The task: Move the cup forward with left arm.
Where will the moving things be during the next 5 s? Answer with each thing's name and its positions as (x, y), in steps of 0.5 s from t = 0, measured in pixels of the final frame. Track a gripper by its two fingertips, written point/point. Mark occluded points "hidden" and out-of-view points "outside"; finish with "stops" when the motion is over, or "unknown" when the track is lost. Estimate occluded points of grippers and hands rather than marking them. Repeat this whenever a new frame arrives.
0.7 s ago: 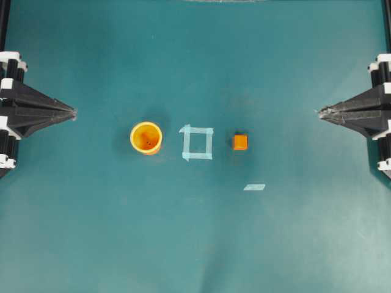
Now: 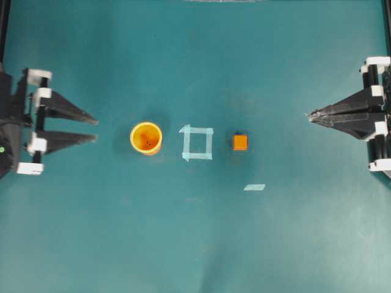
orange cup: (146, 138) (146, 138) (146, 138) (146, 138) (147, 138) (147, 139) (146, 149) (143, 173) (143, 216) (141, 234) (139, 248)
robot's left gripper: (101, 117)/(99, 141) (120, 110)/(120, 145) (128, 111)/(128, 150) (133, 121)/(133, 158) (155, 121)/(155, 158) (154, 125)/(154, 156) (154, 130)/(152, 162) (153, 160)/(147, 193) (156, 201)/(144, 234) (155, 239)/(139, 272) (152, 247)/(135, 280)

